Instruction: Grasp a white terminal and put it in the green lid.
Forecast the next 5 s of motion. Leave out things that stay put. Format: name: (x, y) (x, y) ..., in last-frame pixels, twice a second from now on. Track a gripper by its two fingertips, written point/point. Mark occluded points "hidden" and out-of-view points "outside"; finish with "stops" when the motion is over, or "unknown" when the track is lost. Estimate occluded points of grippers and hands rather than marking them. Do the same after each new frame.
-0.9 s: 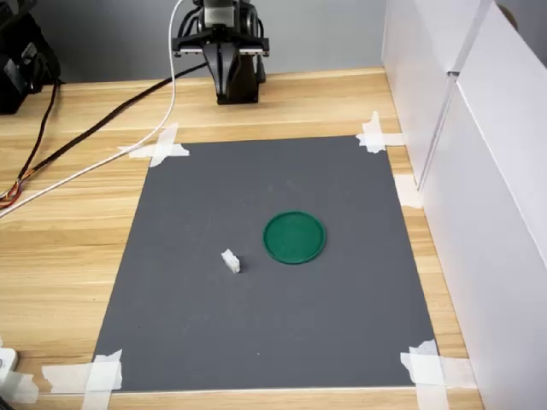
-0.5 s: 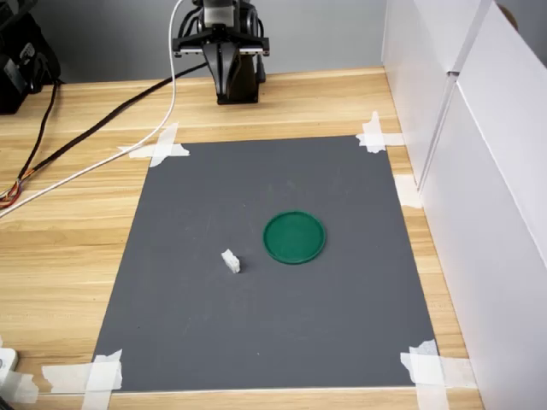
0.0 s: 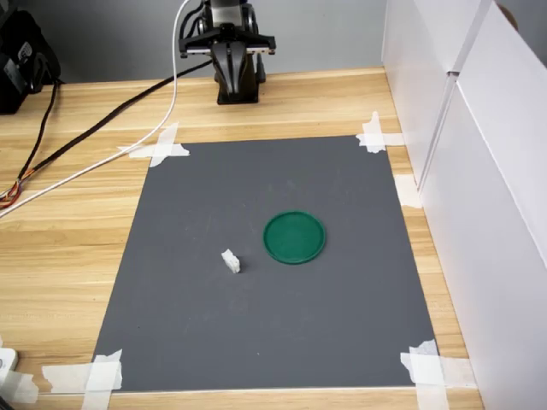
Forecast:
gripper: (235, 98)/(235, 98) (231, 90)/(231, 90) (223, 117)/(223, 117) (214, 153)/(214, 153) (229, 172)/(221, 176) (243, 188)/(193, 213) (244, 211)/(201, 242) (251, 228)/(211, 259) (253, 239)/(213, 270) (249, 250)/(209, 278) (251, 243)/(213, 272)

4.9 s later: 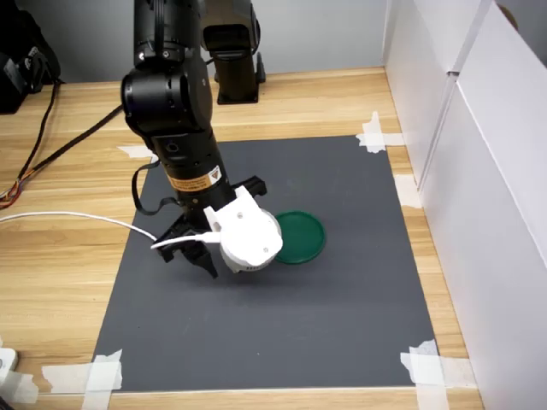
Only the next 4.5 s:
white terminal: (231, 261) hidden hidden (243, 228) (296, 202) (289, 219) (283, 223) (279, 226) stops
gripper: (251, 243)/(212, 272) (251, 248)/(214, 277) (237, 254)/(230, 259) (236, 216)/(228, 222) (297, 197)/(292, 203) (290, 216)/(285, 221) (298, 212)/(274, 241) (299, 175)/(283, 181) (241, 40)/(241, 40) (181, 4)/(180, 4)

